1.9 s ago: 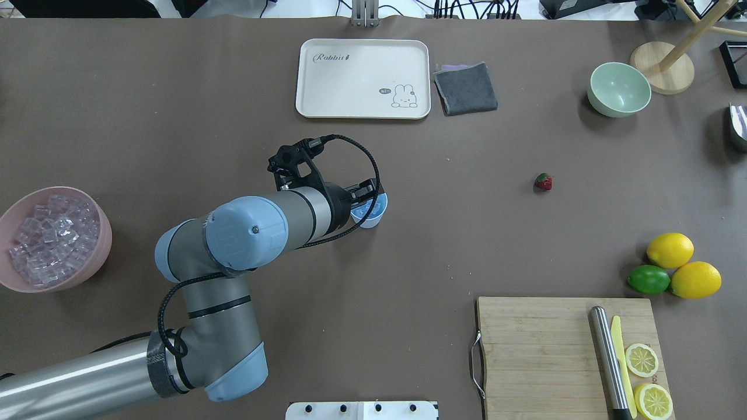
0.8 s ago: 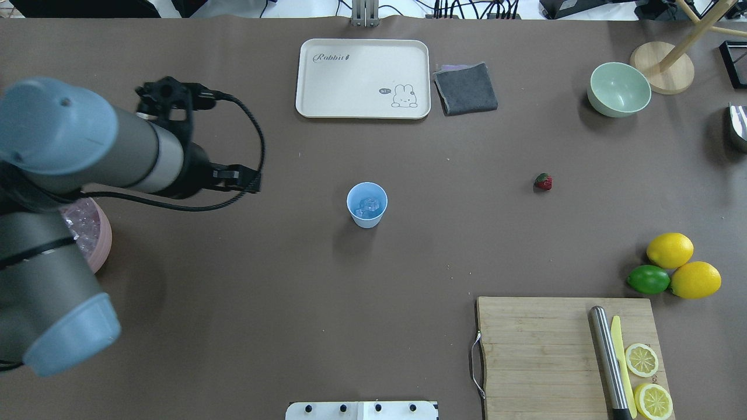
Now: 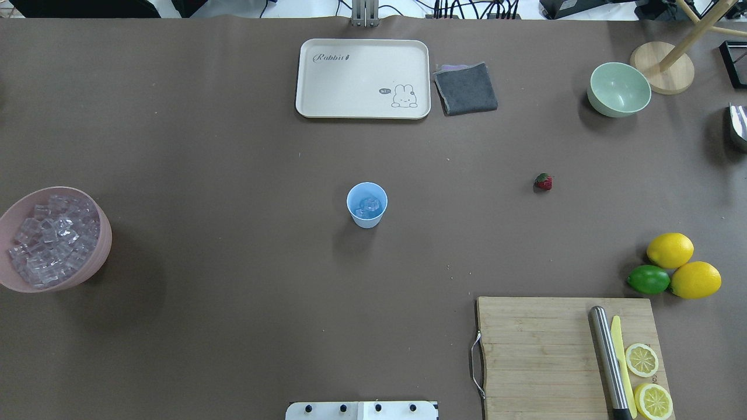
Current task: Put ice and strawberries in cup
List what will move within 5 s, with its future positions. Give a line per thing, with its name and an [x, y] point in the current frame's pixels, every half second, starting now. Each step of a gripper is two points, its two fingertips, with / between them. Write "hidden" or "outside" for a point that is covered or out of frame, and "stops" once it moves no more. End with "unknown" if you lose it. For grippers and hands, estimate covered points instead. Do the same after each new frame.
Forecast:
red strawberry: [543, 182] [543, 182] [543, 182] [543, 182] [543, 182] [543, 182] [543, 182] [540, 180] [531, 174] [472, 158] [404, 171]
robot's right gripper: outside outside [694, 137]/[741, 134] [568, 156]/[614, 153] [523, 161]/[565, 158] [525, 169]/[566, 167] [527, 178]/[565, 175] [533, 182]/[557, 181] [524, 175]/[538, 175] [467, 154]/[482, 154] [392, 168]/[408, 169]

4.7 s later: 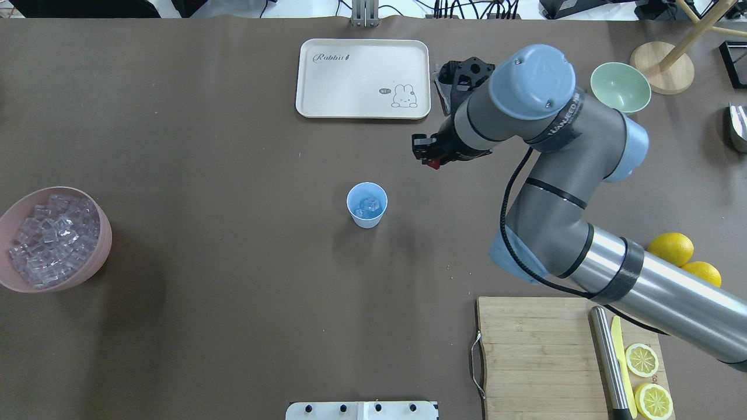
red strawberry: [433, 161] [378, 180] [367, 198] [365, 211] [372, 211] stops
robot's right gripper: [428, 159]/[443, 159] [371, 177]/[387, 178] [357, 184]/[374, 186] [345, 185]/[385, 188] [350, 183]/[397, 190] [424, 162]/[470, 170] [546, 139]/[593, 133] [690, 143]/[736, 128] outside outside outside

